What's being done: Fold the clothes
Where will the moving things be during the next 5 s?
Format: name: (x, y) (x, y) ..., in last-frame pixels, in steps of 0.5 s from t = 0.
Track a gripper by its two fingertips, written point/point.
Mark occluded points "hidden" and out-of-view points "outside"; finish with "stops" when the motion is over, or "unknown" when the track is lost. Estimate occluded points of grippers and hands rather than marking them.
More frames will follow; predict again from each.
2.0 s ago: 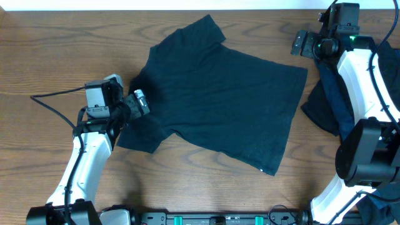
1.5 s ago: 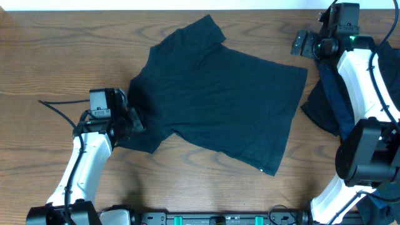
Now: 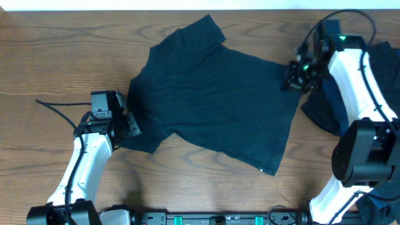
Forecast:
robot's left gripper: (121, 133)/(136, 126) (121, 133)/(136, 125) (122, 131)/(137, 124) (123, 131)/(137, 124) (123, 131)/(137, 124) (123, 131)/(137, 124) (123, 132)/(138, 124) (124, 141)/(139, 134) (121, 142)/(139, 134) (116, 138)/(134, 130) (125, 141)/(129, 139)
robot's right gripper: (282, 90)/(284, 91) (272, 127)/(273, 128) (276, 143)/(287, 148) (263, 163)/(281, 172) (264, 169)/(279, 178) (263, 168)/(276, 176) (272, 167)/(272, 167) (272, 161)/(272, 161) stops

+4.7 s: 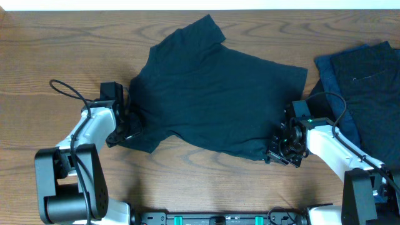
dark teal t-shirt: (214, 96) (212, 97) (209, 98) (208, 97) (214, 84) (214, 83) stops
robot's left gripper: (117, 141)/(135, 133) (128, 144)/(128, 143) (125, 145)/(127, 145) (125, 133)/(125, 133) (132, 93)/(133, 93) (141, 82)/(142, 82) (148, 72)/(149, 71) (157, 74)/(157, 74) (157, 74)/(157, 74) (147, 72)/(165, 67) (137, 77)/(140, 76)
robot's right gripper: (270, 158)/(271, 159) (273, 162)/(273, 162) (276, 152)/(276, 152) (279, 141)/(279, 141) (282, 124)/(282, 124) (282, 114)/(282, 114) (287, 111)/(287, 111) (289, 109)/(289, 109) (292, 103)/(292, 103) (284, 101)/(304, 111) (283, 99)/(285, 100)

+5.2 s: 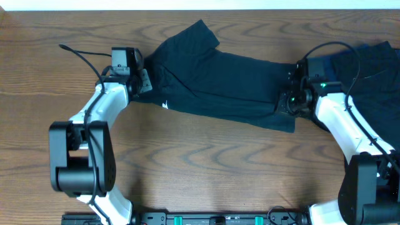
robot's left gripper: (137, 83)/(140, 82) (140, 90)/(143, 89) (139, 105)/(142, 104) (138, 110)/(141, 109) (130, 95)/(134, 94) (116, 104)/(135, 96) (131, 97)/(132, 96) (140, 106)/(140, 105) stops
robot's right gripper: (280, 108)/(280, 108) (277, 119)/(277, 119) (281, 123)/(281, 123) (292, 122)/(295, 123) (254, 84)/(263, 83) (200, 101)/(200, 101) (194, 108)/(194, 108) (191, 110)/(191, 110) (190, 112)/(190, 112) (195, 107)/(195, 107) (199, 117)/(199, 117)

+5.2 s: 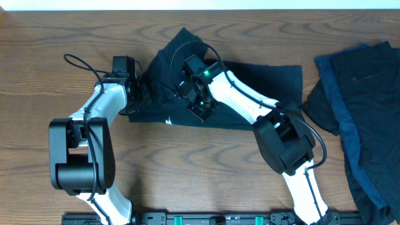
robot's right gripper: (197, 116)/(197, 116) (198, 111)/(198, 111) (198, 102)/(198, 102) (195, 97)/(195, 97) (187, 111)/(187, 111) (184, 111)/(188, 104) (182, 107)/(185, 100) (187, 104)/(191, 95) (188, 105)/(191, 99) (188, 101)/(191, 96) (194, 94)/(194, 93)

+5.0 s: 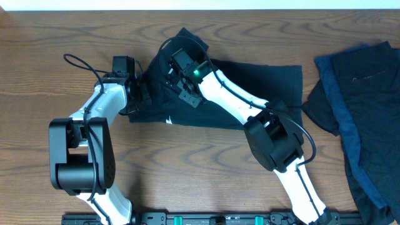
robot's right gripper: (194, 94)/(194, 93) (190, 102)/(193, 99) (183, 101)/(187, 96) (185, 103)/(188, 98) (186, 105)/(189, 101) (187, 103)/(187, 103) (188, 99)/(188, 99) (186, 96)/(189, 93) (190, 90)/(193, 86) (198, 82)/(198, 82) (199, 99)/(199, 99)

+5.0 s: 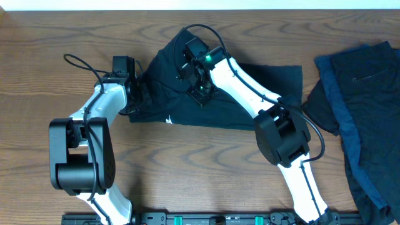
robot's right gripper: (199, 99)/(199, 99) (200, 104)/(200, 104) (204, 101)/(204, 101) (208, 90)/(208, 90) (217, 89)/(217, 89) (221, 104)/(221, 104) (225, 102)/(225, 102) (233, 93)/(233, 93) (241, 99)/(241, 99) (248, 113)/(248, 113) (258, 106)/(258, 106)

